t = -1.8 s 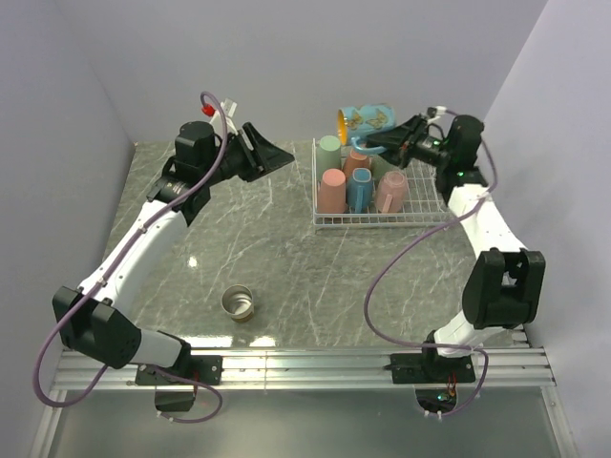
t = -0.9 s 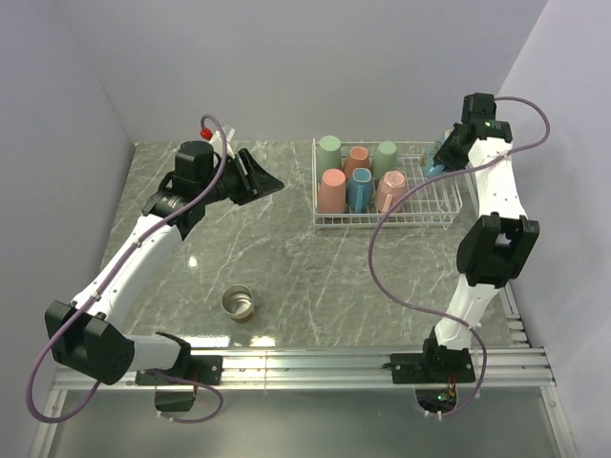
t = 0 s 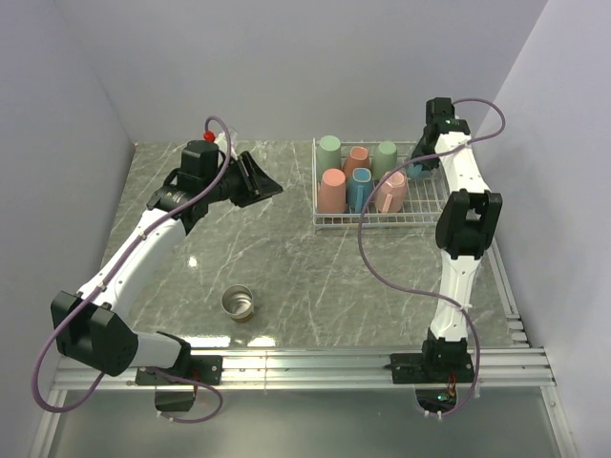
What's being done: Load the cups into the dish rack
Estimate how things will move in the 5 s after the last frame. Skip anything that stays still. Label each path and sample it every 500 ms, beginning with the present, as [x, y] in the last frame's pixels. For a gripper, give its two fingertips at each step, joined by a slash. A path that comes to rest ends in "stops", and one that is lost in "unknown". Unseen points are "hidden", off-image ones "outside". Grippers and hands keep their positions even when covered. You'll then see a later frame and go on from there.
cream metal cup with brown band: [238, 302] [238, 302] [238, 302] [238, 302] [238, 302] [238, 302] [242, 295] [253, 247] [273, 173] [292, 157] [297, 153]
robot's left gripper: [271, 193]/[281, 188] [270, 191]/[280, 185] [266, 190]/[276, 184] [245, 207]/[254, 203] [254, 280]/[264, 278] [245, 294]/[255, 292] [251, 300]/[253, 299] [274, 238]/[274, 238] [274, 171]/[274, 171] [286, 156]/[286, 156] [288, 151]/[288, 151]
robot's right gripper: [417, 166]/[422, 169] [406, 169]/[416, 174] [403, 160]/[423, 172] [416, 148]/[438, 163] [414, 166]/[436, 182] [411, 170]/[432, 185] [410, 173]/[431, 188] [405, 164]/[428, 178] [366, 150]/[379, 165] [337, 154]/[340, 172] [322, 147]/[326, 165]

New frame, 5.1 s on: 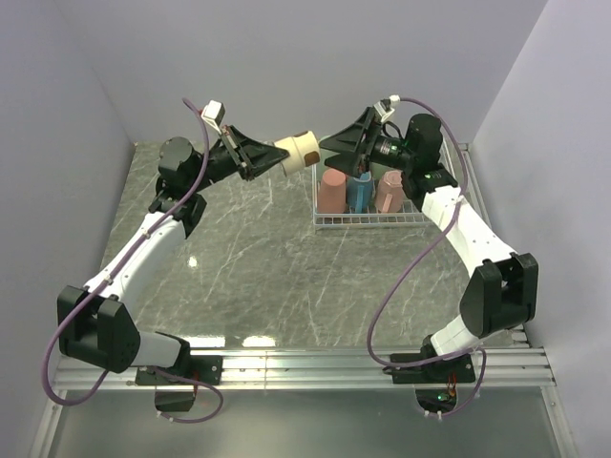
cream metal cup with brown band: [298, 153] [300, 156] [303, 159] [314, 160] [364, 154] [415, 148] [441, 170] [428, 189] [424, 193] stops
robot's left gripper: [288, 152]/[288, 152] [289, 153]/[289, 153] [294, 158]/[294, 158] [293, 162]/[294, 159] [276, 184]/[283, 167] [214, 196]/[238, 180] [206, 219]/[231, 204] [210, 225]/[234, 211] [211, 226]/[235, 213] [212, 227]/[236, 213] [215, 213]/[239, 199]
robot's right gripper: [319, 144]/[324, 162] [309, 145]/[313, 161] [302, 143]/[306, 159] [303, 147]/[307, 159] [320, 147]/[325, 158] [409, 123]/[427, 137] [441, 154]/[462, 169] [422, 180]/[442, 192] [420, 182]/[440, 194] [418, 178]/[444, 193] [417, 132]/[445, 151]

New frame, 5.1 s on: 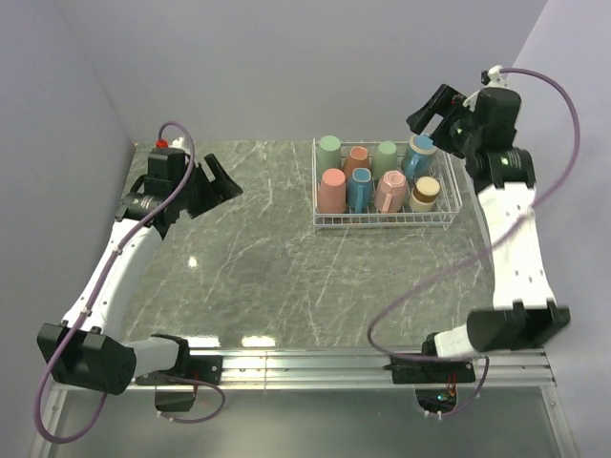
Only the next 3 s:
robot's left gripper: [216, 203]/[240, 190] [216, 178]/[242, 164] [172, 183]/[200, 170] [171, 230]/[198, 219] [167, 223]/[194, 215] stops
robot's right gripper: [410, 119]/[439, 135] [402, 182]/[427, 192] [419, 217]/[450, 228] [401, 231]/[432, 234] [392, 223]/[423, 227] [402, 232]/[433, 238] [408, 223]/[438, 229]

